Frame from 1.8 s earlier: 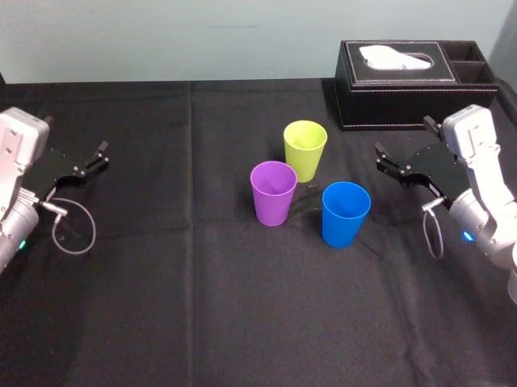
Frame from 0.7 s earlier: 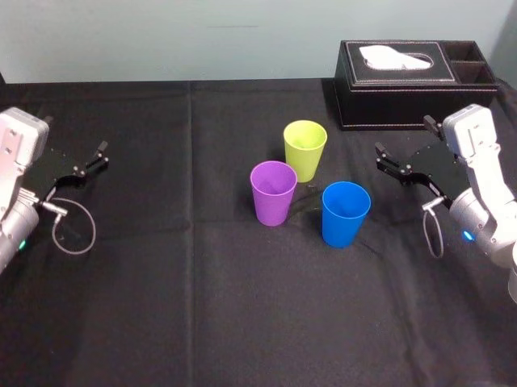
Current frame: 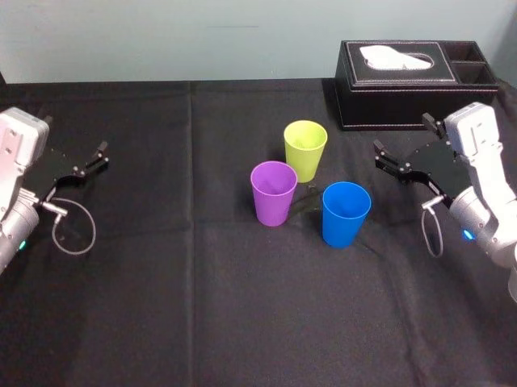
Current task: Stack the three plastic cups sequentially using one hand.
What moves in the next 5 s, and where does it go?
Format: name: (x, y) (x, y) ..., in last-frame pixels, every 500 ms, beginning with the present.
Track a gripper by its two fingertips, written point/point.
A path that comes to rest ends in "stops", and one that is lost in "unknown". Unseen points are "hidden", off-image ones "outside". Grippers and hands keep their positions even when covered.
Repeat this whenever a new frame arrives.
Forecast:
right gripper: (376, 143)/(424, 116) (395, 168)/(443, 141) (398, 235)/(445, 206) (370, 247)/(416, 219) (354, 243)/(398, 215) (338, 239)/(381, 211) (327, 232)/(369, 207) (324, 225)/(366, 202) (318, 221)/(360, 200) (317, 219)/(359, 197) (321, 216)/(357, 199)

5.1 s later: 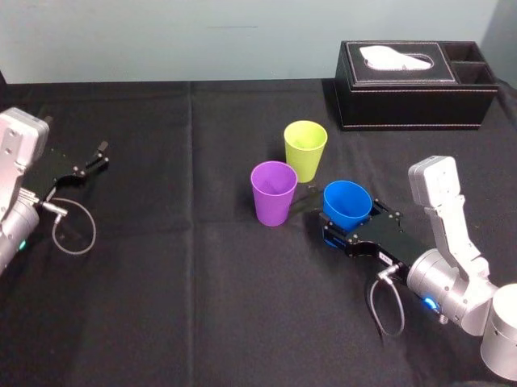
blue plastic cup: (346, 212) (353, 190) (346, 132) (334, 125) (321, 117) (312, 112) (310, 119) (305, 144) stops
right gripper: (322, 215)/(356, 199) (328, 194)/(364, 177) (321, 136)/(358, 119) (310, 129)/(345, 112) (299, 122)/(332, 105) (290, 116)/(321, 99) (288, 118)/(322, 100) (285, 119)/(327, 97) (291, 116)/(334, 93) (330, 172)/(368, 143) (310, 201)/(347, 169)

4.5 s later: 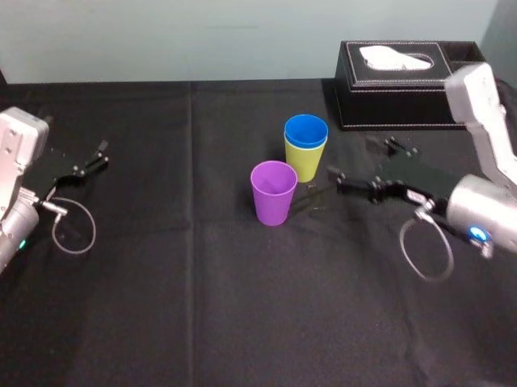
right gripper: (330, 172)/(368, 143) (310, 201)/(347, 169) (291, 229)/(325, 195) (278, 243)/(311, 207) (273, 232)/(307, 198) (268, 222)/(303, 189) (263, 214)/(299, 183) (259, 211)/(294, 180) (254, 206)/(289, 177) (252, 205)/(287, 176) (255, 202)/(285, 178)

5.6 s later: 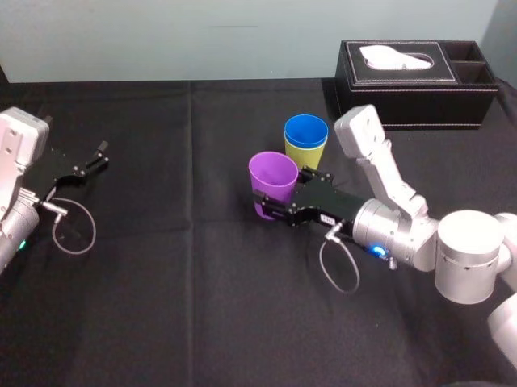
purple plastic cup: (272, 185) (276, 140) (299, 94) (311, 93) (315, 96) (313, 102) (312, 106) (308, 124) (305, 139) stops
right gripper: (254, 194)/(285, 171) (258, 152)/(290, 126) (279, 104)/(313, 81) (291, 102)/(324, 81) (296, 104)/(330, 85) (294, 110)/(326, 90) (292, 113)/(326, 94) (292, 112)/(330, 90) (300, 113)/(342, 89) (339, 115)/(389, 100) (372, 139)/(425, 134)

